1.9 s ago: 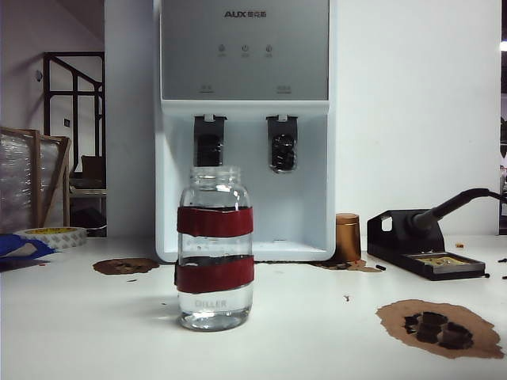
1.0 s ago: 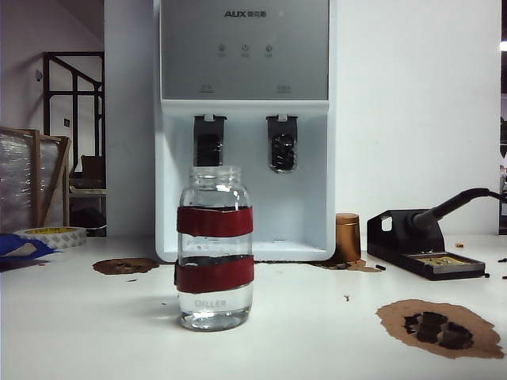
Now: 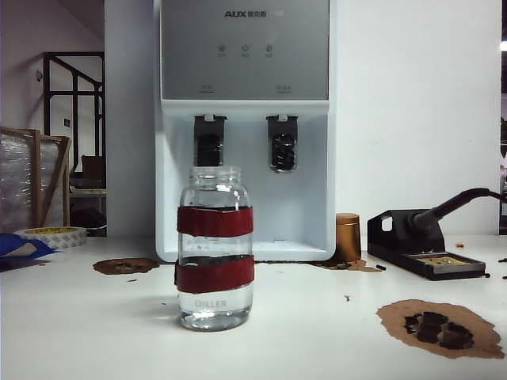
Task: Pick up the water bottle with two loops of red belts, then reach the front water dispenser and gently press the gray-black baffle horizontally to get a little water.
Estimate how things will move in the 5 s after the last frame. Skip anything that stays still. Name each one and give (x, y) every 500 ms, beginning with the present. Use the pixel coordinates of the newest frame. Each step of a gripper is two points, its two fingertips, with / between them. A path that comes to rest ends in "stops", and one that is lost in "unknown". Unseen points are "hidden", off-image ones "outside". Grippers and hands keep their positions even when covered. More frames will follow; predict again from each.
robot's left gripper: outside outside outside/(20, 4) (27, 58)/(47, 0) (23, 62)/(46, 9) (21, 66)/(43, 13) (19, 69)/(41, 16) (22, 65)/(44, 12) stops
robot's right gripper: outside outside outside outside outside outside/(344, 9) (290, 110)/(342, 140) (252, 150)/(303, 161) (254, 110)/(304, 144) (238, 142)/(284, 146) (217, 212)/(265, 206)

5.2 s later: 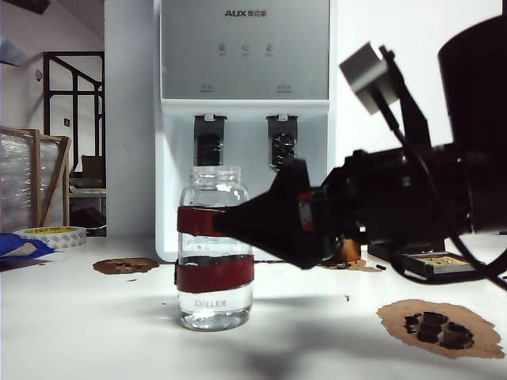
clear bottle with two red bands: (215, 249) (214, 247) (211, 245) (206, 249) (195, 252) (194, 245) (208, 209) (241, 189) (273, 167) (293, 161) (290, 163)
robot's right gripper: (212, 224)/(260, 217) (200, 247)/(249, 240) (180, 229)/(229, 229) (172, 229)/(210, 229) (172, 229)/(204, 229) (170, 226)/(202, 226) (186, 180)/(221, 183) (220, 175)/(259, 178) (261, 163)/(301, 160) (268, 158)/(305, 156) (270, 161)/(306, 159)

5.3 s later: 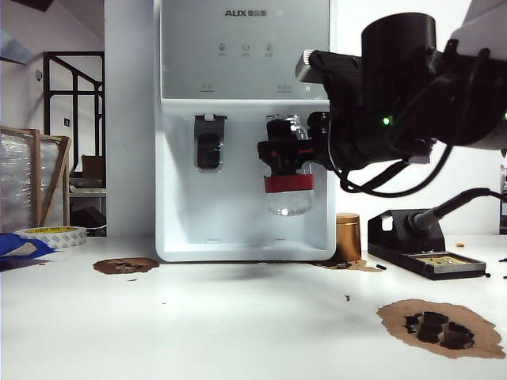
clear bottle with two red bands: (288, 164) (280, 164) (292, 166) (298, 166) (278, 162) (232, 155) (235, 164) (241, 189) (205, 204) (192, 239) (186, 253)
robot's left gripper: (29, 63)/(50, 10) (29, 64)/(49, 11) (27, 68)/(46, 15) (27, 68)/(47, 15) (27, 68)/(46, 18) stops
robot's right gripper: (269, 158)/(305, 156) (267, 157)/(301, 155) (286, 161)/(320, 159) (283, 161)/(317, 158) (264, 171)/(299, 170) (200, 122)/(230, 135) (221, 143)/(251, 152) (231, 179)/(262, 182) (178, 178)/(212, 185) (164, 219)/(199, 224) (161, 236)/(194, 236)

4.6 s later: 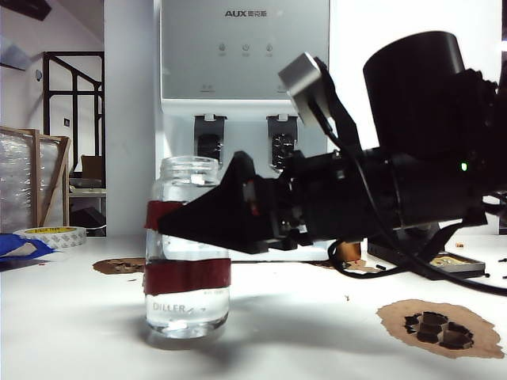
robot's left gripper: (30, 69)/(48, 19) (30, 69)/(48, 18) (31, 70)/(48, 18) (31, 70)/(48, 18) (31, 70)/(48, 18) (31, 70)/(48, 18) (31, 70)/(48, 18) (31, 69)/(48, 18) (8, 79)/(19, 76) outside/(0, 71) outside
robot's right gripper: (163, 224)/(198, 228) (162, 239)/(196, 236) (165, 235)/(200, 233) (156, 239)/(207, 241) (165, 239)/(215, 244) (212, 204)/(263, 212) (272, 167)/(298, 173) (339, 174)/(339, 174) (375, 101)/(375, 101) (401, 36)/(401, 36) (419, 57)/(419, 57)

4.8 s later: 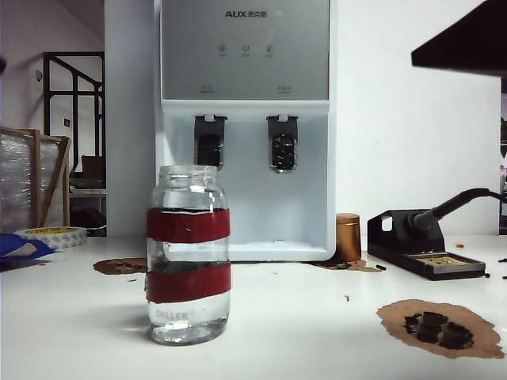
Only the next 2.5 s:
robot's left gripper: outside/(1, 73) outside outside outside outside outside
robot's right gripper: (416, 50)/(416, 50) (427, 119)/(427, 119) (434, 131)/(434, 131) (438, 101)/(438, 101) (449, 105)/(449, 105) (449, 90)/(450, 90)

